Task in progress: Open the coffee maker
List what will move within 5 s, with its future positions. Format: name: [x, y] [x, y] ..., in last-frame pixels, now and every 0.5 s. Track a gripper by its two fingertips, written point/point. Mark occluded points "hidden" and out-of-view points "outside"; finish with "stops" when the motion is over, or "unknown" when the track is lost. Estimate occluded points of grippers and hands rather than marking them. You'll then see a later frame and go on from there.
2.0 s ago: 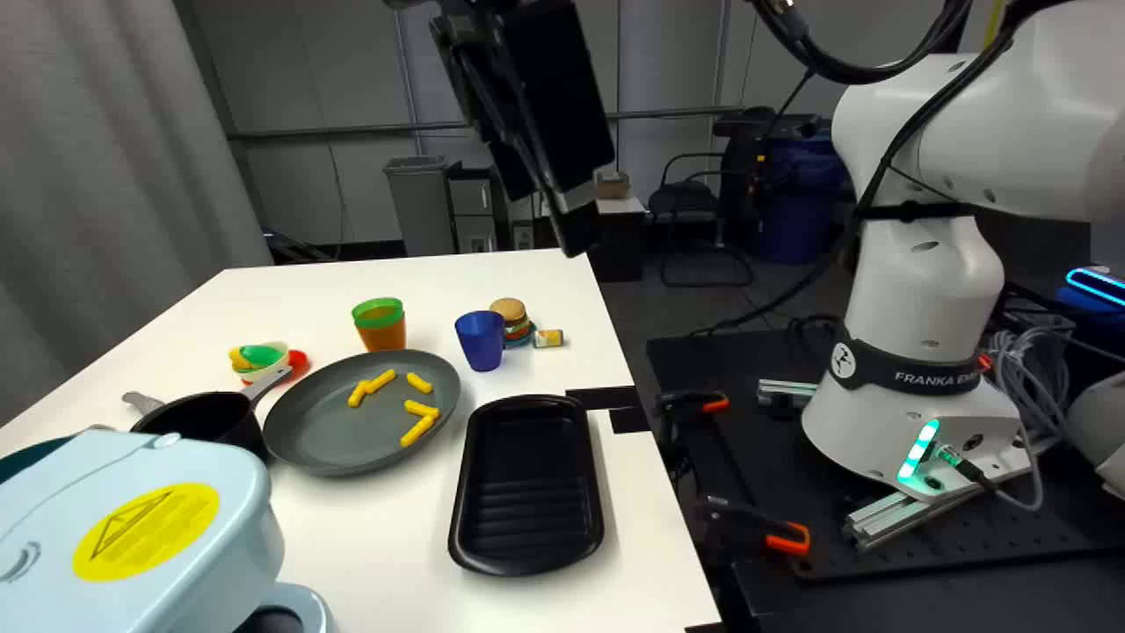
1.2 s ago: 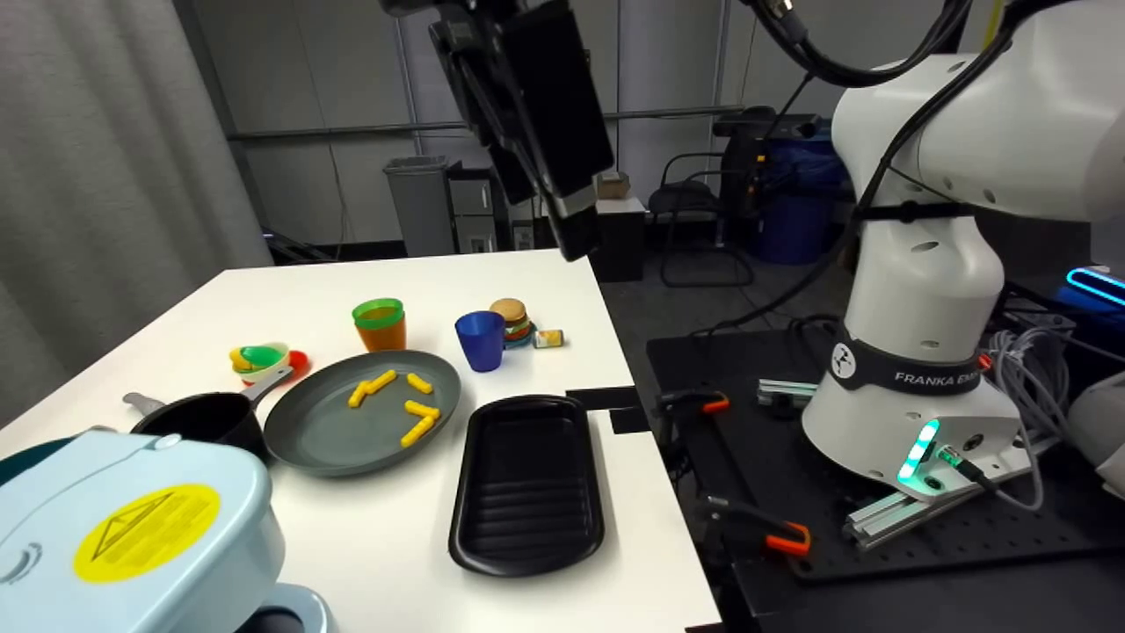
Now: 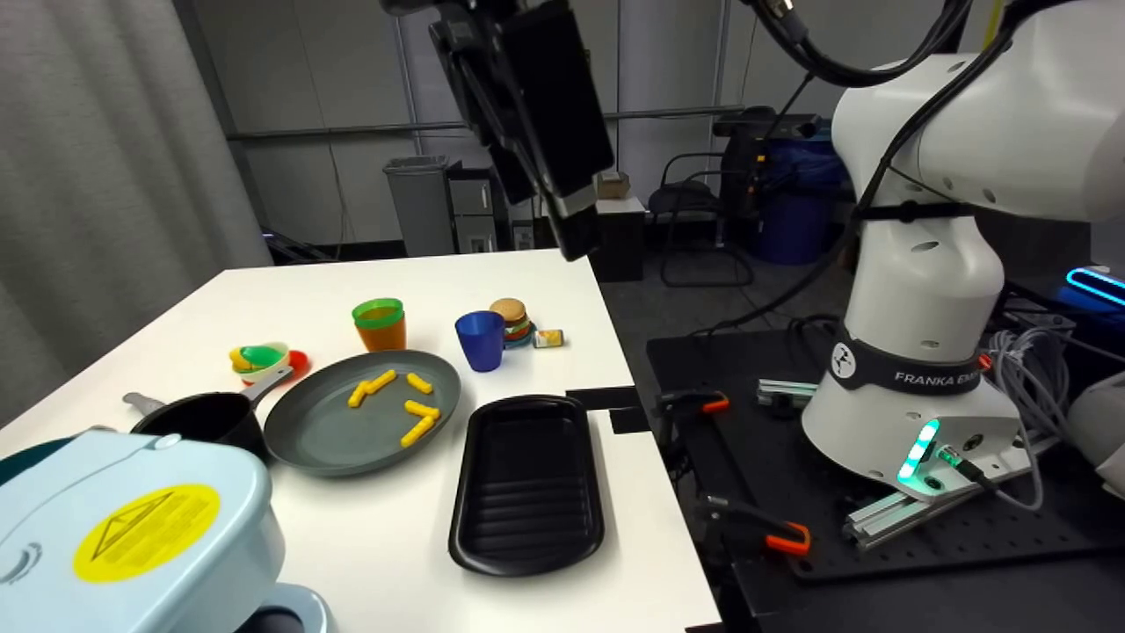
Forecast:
gripper: [523, 194]/[578, 245] [524, 197]/[578, 248] [527, 204]/[576, 252] [534, 239]/[551, 258] [491, 265]/[492, 265] [407, 284]/[407, 284] [315, 320]/[316, 321] [229, 364]/[229, 365] [149, 393]/[148, 395] [70, 433]/[69, 434] [11, 474]/[11, 475]

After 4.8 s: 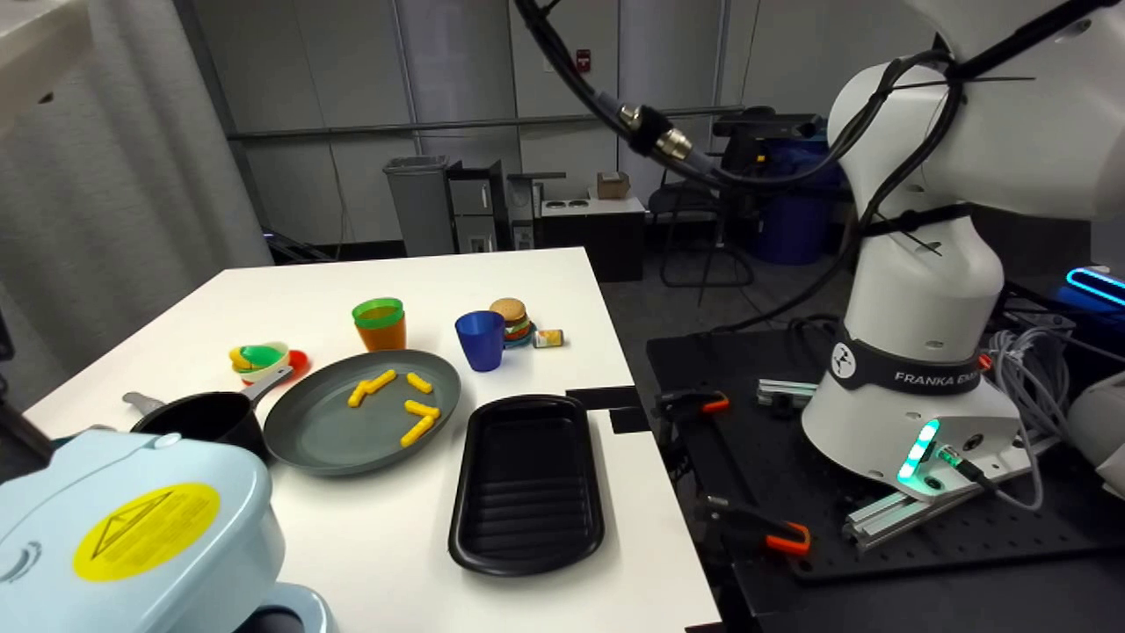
light blue coffee maker filter basket: [193, 545] [193, 545] [193, 545] [193, 545] [193, 545] [219, 528] [254, 505] [287, 484] stops
gripper: [25, 458]/[25, 459] [1, 498]/[0, 500] outside outside [4, 550]/[3, 552] [2, 551]/[2, 553] [8, 553]/[8, 554] [9, 552]/[8, 553] [11, 554]/[10, 556] [66, 560]/[66, 562] [132, 481]/[131, 482]

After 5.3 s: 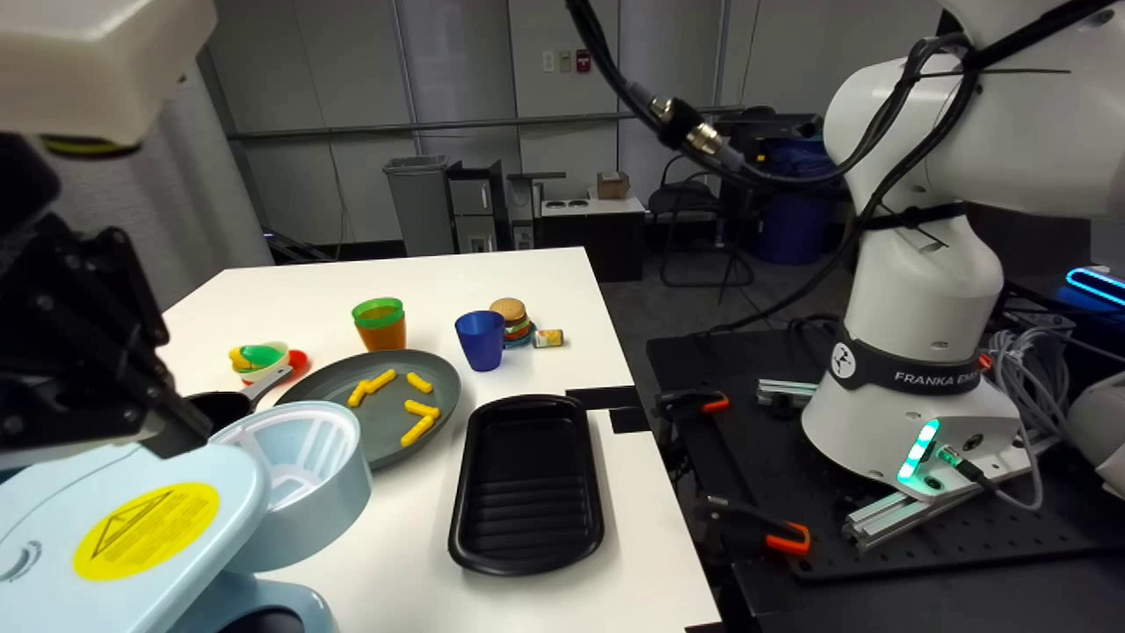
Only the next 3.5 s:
gripper: [187, 435]/[186, 436] [295, 390]/[295, 391] [345, 358]/[345, 359] [379, 332]/[379, 333] [404, 309]/[399, 335] [407, 278]/[394, 351] stops

